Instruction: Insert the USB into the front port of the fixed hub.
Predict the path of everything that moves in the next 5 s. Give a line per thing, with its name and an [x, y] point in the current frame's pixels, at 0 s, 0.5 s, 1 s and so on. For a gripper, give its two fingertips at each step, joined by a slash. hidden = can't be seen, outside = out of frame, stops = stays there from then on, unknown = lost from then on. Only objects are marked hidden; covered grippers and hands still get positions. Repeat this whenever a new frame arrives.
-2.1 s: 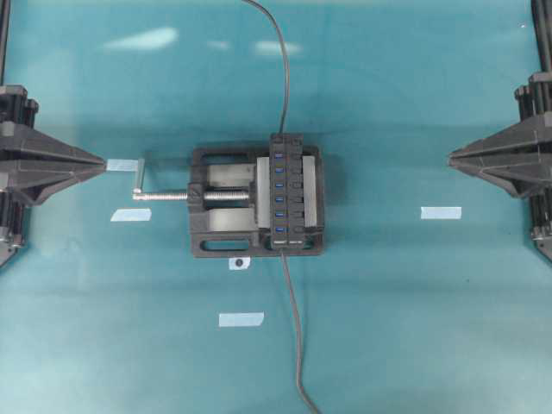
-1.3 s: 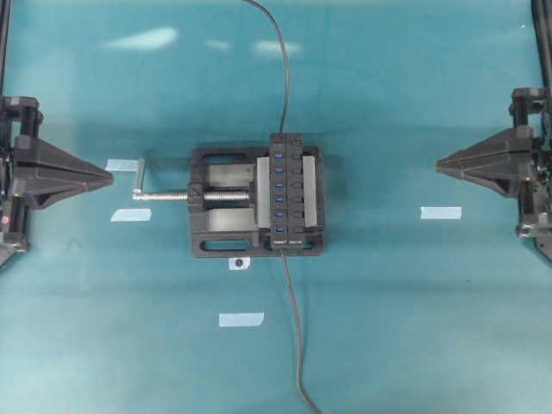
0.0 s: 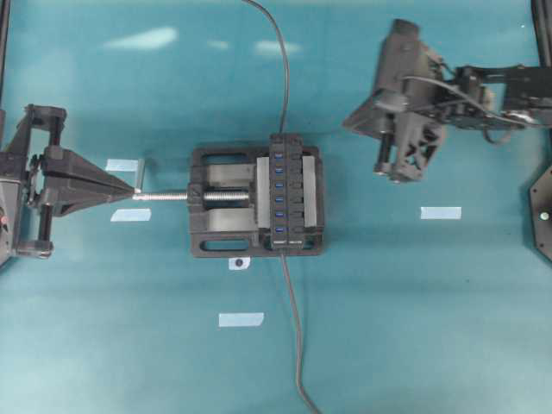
right gripper: [342, 122]/[342, 127] [315, 129]/[315, 134] [302, 136]/[301, 140] [297, 134]/[295, 146] [293, 120]/[288, 164] [281, 122]/[276, 166] [278, 123]/[273, 165] [277, 124]/[273, 161] [276, 128]/[273, 155] [275, 133]/[275, 147] [275, 135]/[275, 144]

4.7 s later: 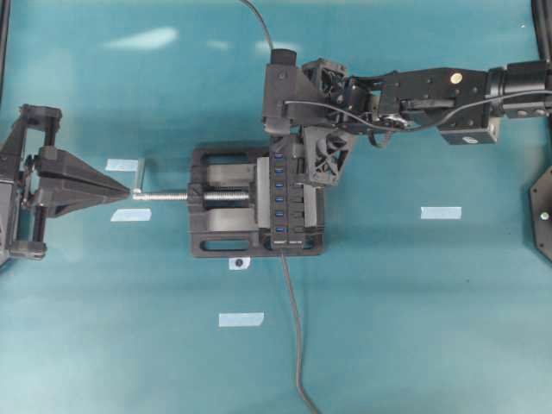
black USB plug with cable: [278, 140] [277, 139] [277, 139] [277, 140] [277, 152] [277, 166] [276, 185] [278, 202] [278, 211] [279, 220] [279, 222]
right gripper: [275, 135]/[275, 144] [275, 135]/[275, 143] [275, 135]/[275, 143] [276, 136]/[275, 143] [276, 149]/[275, 156] [277, 163]/[275, 170] [276, 181]/[274, 188] [278, 198]/[276, 205] [278, 207]/[277, 214] [279, 217]/[278, 224] [279, 219]/[278, 226]

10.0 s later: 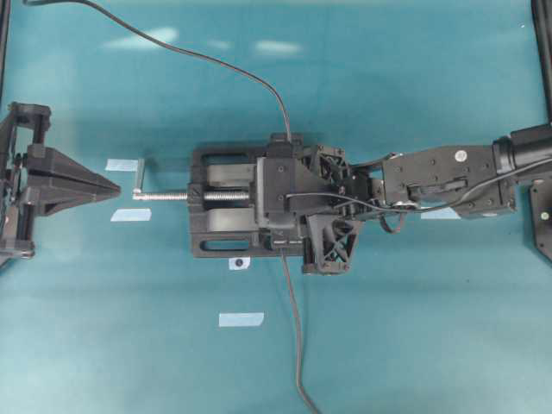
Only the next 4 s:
right gripper: [277, 226]/[276, 234] [279, 219]/[277, 242] [279, 214]/[276, 243] [281, 209]/[279, 243] [286, 203]/[286, 242] [292, 197]/[294, 241] [295, 197]/[298, 242] [298, 200]/[302, 244] [298, 201]/[303, 246]

